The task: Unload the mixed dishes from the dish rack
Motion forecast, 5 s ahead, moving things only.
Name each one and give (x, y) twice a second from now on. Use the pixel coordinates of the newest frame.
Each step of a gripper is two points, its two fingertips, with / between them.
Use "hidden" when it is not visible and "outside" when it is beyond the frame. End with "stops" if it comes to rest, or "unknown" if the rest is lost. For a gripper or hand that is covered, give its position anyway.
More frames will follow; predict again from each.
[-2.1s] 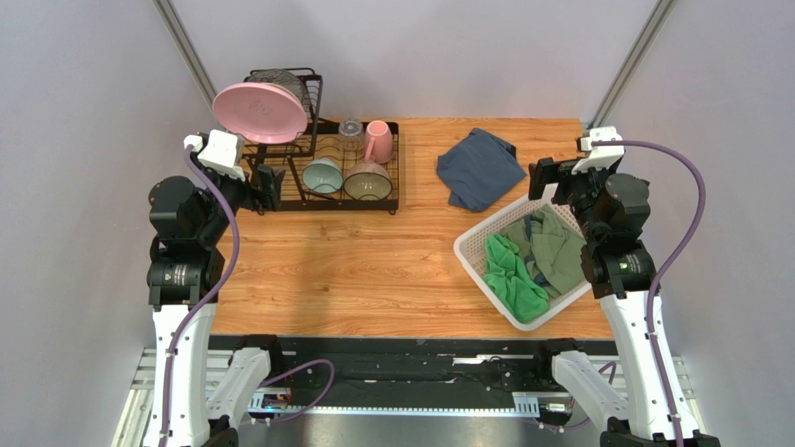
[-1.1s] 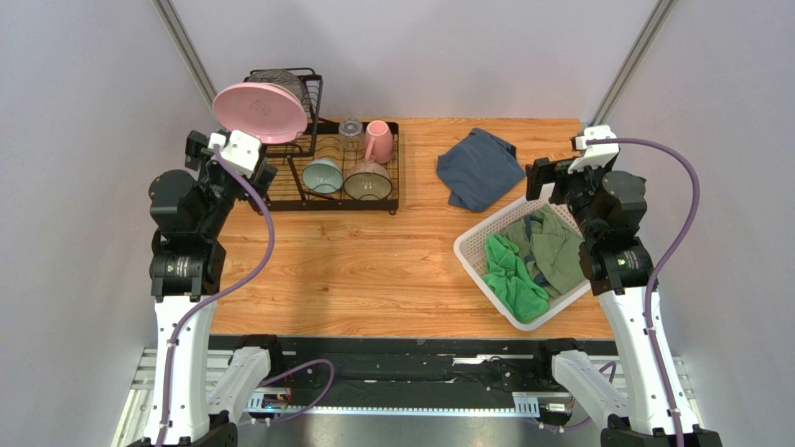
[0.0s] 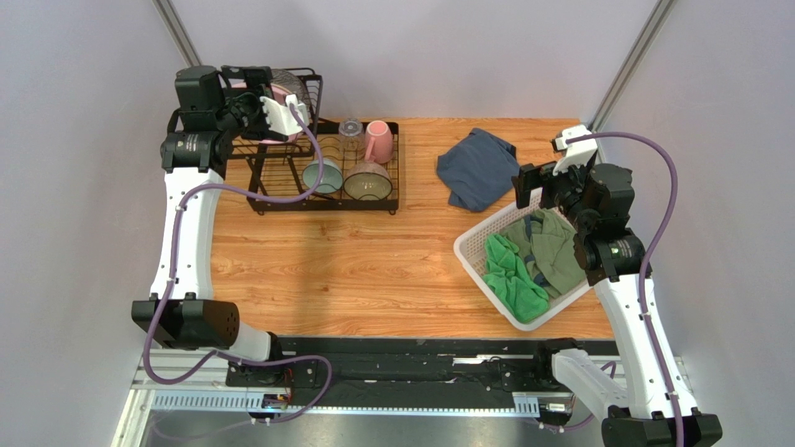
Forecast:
pink plate: (260, 113) (261, 113) (266, 114) (269, 113) (264, 106) (263, 102) (271, 100) (314, 168) (347, 213) (377, 247) (390, 260)
robot's left gripper: (256, 69)/(268, 110) (258, 67)/(267, 104) (257, 63)/(263, 89) (257, 72)/(260, 80) (250, 76)/(250, 76) (239, 69)/(239, 69) (226, 72)/(226, 72) (273, 145)/(273, 145) (321, 195)/(321, 195) (356, 224)/(356, 224) (370, 238)/(370, 238)

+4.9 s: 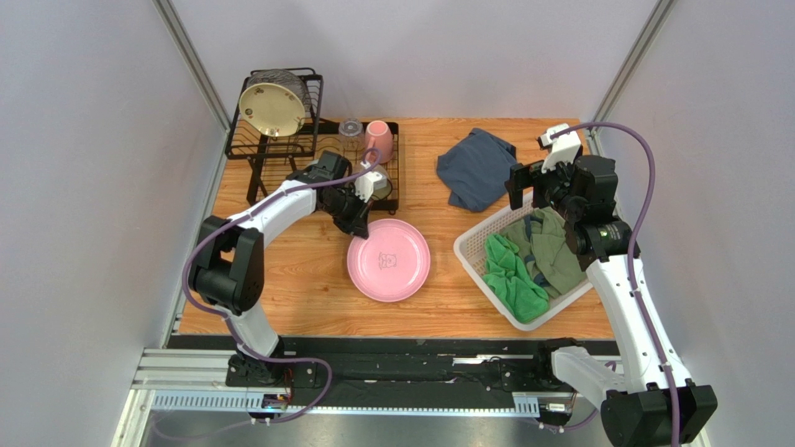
robot's left gripper: (369, 236)/(369, 236) (379, 244)/(379, 244) (381, 244)/(381, 244) (382, 243)/(382, 244) (379, 243)/(382, 245) (376, 239)/(382, 245) (357, 189)/(375, 211) (310, 111)/(331, 146) (294, 64)/(301, 105) (304, 83)/(296, 118) (302, 79)/(290, 111)

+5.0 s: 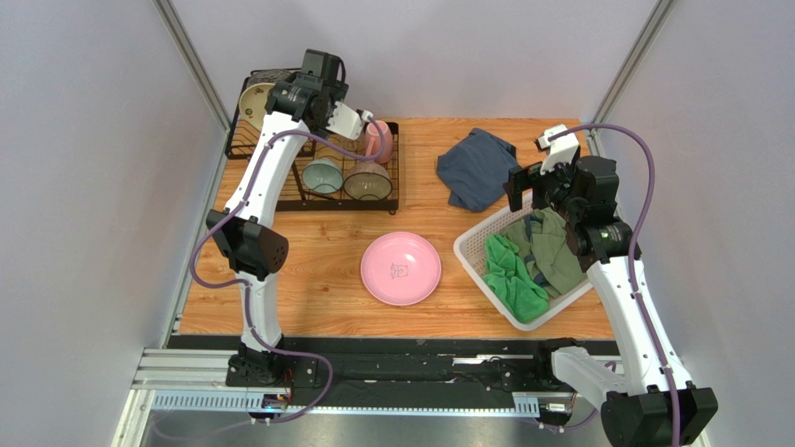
cream patterned plate: (272, 109) (272, 109) (272, 109) (272, 109) (271, 109) (270, 107) hidden (302, 101) (354, 183) (387, 229) (399, 248)
robot's left gripper: (303, 80)/(291, 112) (290, 78)/(280, 109) (289, 85)/(283, 103) (287, 86)/(285, 93) (284, 89)/(283, 91) (282, 87)/(281, 89) (278, 73)/(278, 74) (281, 70)/(282, 71) (327, 154)/(328, 154) (368, 210)/(368, 210) (380, 234)/(380, 234)

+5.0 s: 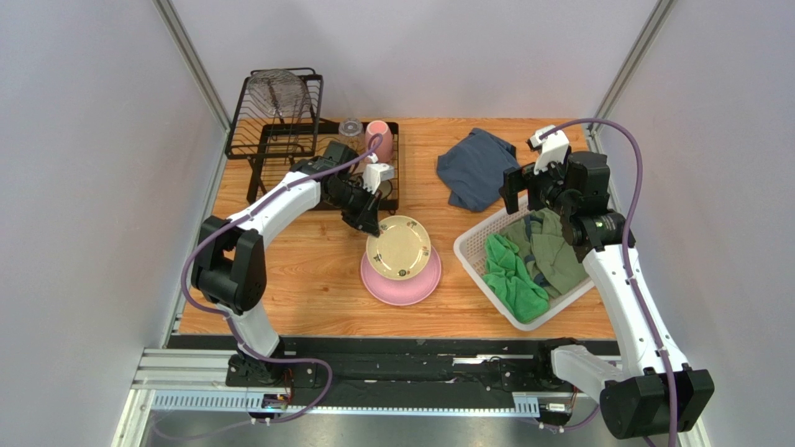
cream patterned plate: (399, 247) (400, 258) (401, 261) stops
robot's left gripper: (380, 235)/(380, 235) (382, 246)/(382, 246) (383, 248)/(383, 248) (381, 250)/(384, 251) (377, 250)/(384, 255) (369, 243)/(380, 253) (346, 167)/(366, 194) (314, 91)/(326, 127) (316, 67)/(311, 101) (304, 61)/(294, 94) (296, 58)/(286, 88)

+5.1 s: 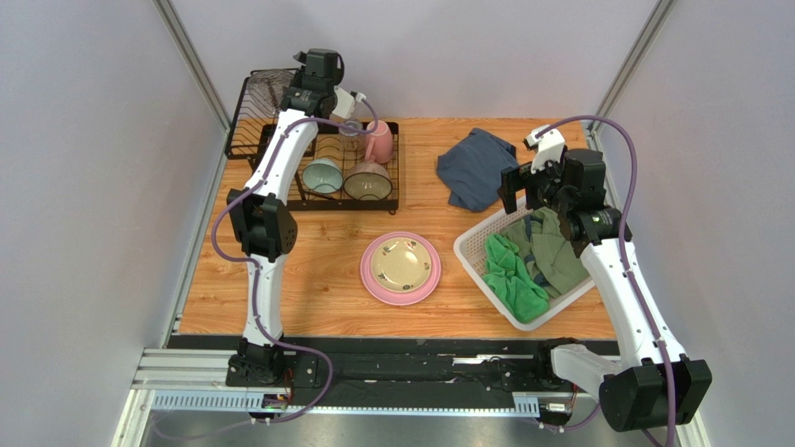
clear glass plate: (278, 94) (277, 93) (273, 89) (272, 83) (266, 70) (276, 84) (340, 164) (383, 203) (403, 231) (403, 246) (403, 255)
robot's left gripper: (295, 59)/(286, 87) (291, 67)/(288, 78) (282, 69)/(282, 69) (279, 61)/(279, 61) (267, 49)/(267, 49) (258, 61)/(258, 61) (317, 155)/(317, 155) (360, 204)/(360, 204) (382, 229)/(382, 229) (383, 244)/(383, 244) (382, 249)/(382, 249)

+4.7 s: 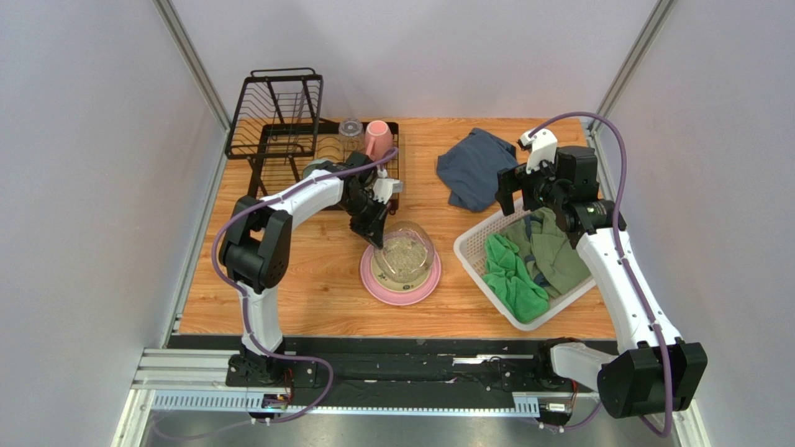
robot's left gripper: (383, 248)/(383, 248) (381, 249)/(382, 250) (377, 247)/(383, 251) (375, 248)/(387, 256) (368, 232)/(387, 248) (367, 198)/(385, 221) (354, 166)/(366, 196) (362, 151)/(372, 180) (366, 153)/(374, 176) (366, 160)/(371, 174) (361, 162)/(362, 165)

